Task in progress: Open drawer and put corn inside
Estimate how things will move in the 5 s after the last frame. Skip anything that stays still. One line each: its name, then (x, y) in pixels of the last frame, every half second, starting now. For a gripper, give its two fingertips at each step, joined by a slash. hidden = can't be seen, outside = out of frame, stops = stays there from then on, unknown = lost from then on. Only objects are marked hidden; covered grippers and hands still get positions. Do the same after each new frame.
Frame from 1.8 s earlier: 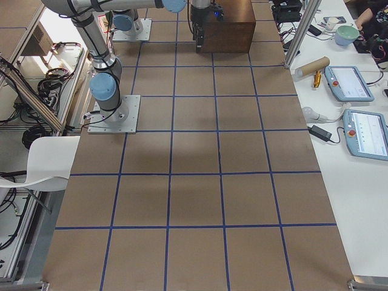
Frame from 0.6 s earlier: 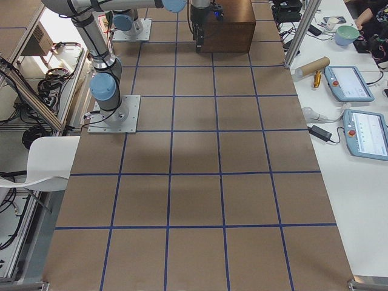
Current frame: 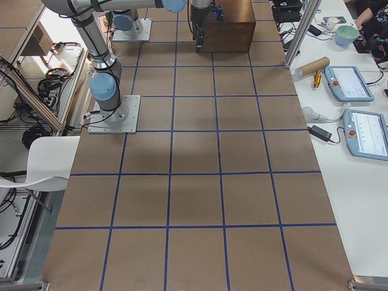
robot's left gripper: outside outside outside outside outside outside/(213, 1) outside/(219, 2) (220, 4)/(220, 5) (220, 6)/(220, 8) (220, 9)/(220, 10) (220, 10)/(220, 11)

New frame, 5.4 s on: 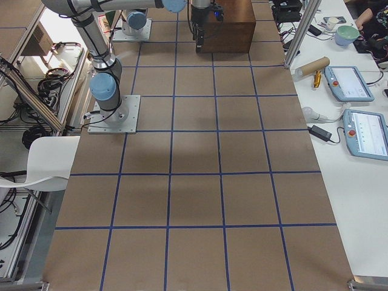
robot's left gripper: (220, 9)/(220, 10) (219, 7)/(220, 8) (218, 5)/(219, 6) (217, 3)/(219, 4) (216, 1)/(218, 3) outside/(217, 1) outside outside outside outside outside

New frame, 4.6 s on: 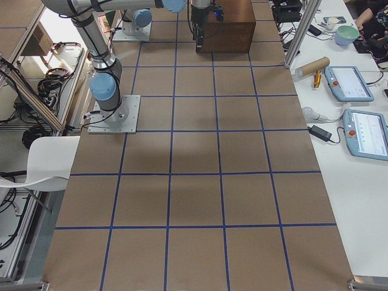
robot's left gripper: outside outside outside/(209, 0) outside/(207, 3) outside/(207, 5) (208, 2)/(207, 8) (208, 3)/(207, 8) (208, 5)/(208, 7) (208, 4)/(208, 7) outside outside

